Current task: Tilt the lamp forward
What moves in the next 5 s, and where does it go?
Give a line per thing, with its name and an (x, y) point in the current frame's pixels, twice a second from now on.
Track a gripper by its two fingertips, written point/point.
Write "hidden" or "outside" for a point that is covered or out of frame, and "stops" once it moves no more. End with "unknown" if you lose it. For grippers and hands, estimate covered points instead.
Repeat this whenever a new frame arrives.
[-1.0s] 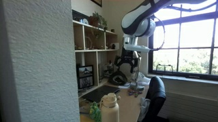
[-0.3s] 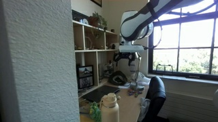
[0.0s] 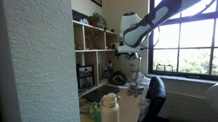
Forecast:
gripper: (128, 59)/(118, 59) (135, 49)/(126, 50) (133, 47)/(125, 47) (131, 47)/(123, 47) (133, 46)/(125, 46) (134, 46)/(126, 46) (137, 46)/(128, 46) (140, 45)/(132, 46) (140, 45)/(135, 45) (138, 46)/(134, 46) (135, 47)/(131, 47)

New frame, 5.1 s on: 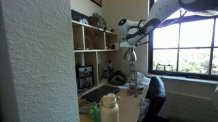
silver desk lamp: (133, 67) (130, 67) (130, 68) (131, 68) (134, 69) (135, 71) (136, 72) (137, 73) stops
gripper: (134, 48)/(130, 48) (129, 48)/(125, 48) (128, 49)/(124, 49) (131, 50)/(127, 50) (136, 51)/(132, 51) (137, 56)/(133, 57) (139, 60)/(134, 61) (140, 62)/(136, 62) (140, 64)/(136, 64) (144, 63)/(136, 64) (144, 59)/(135, 61)

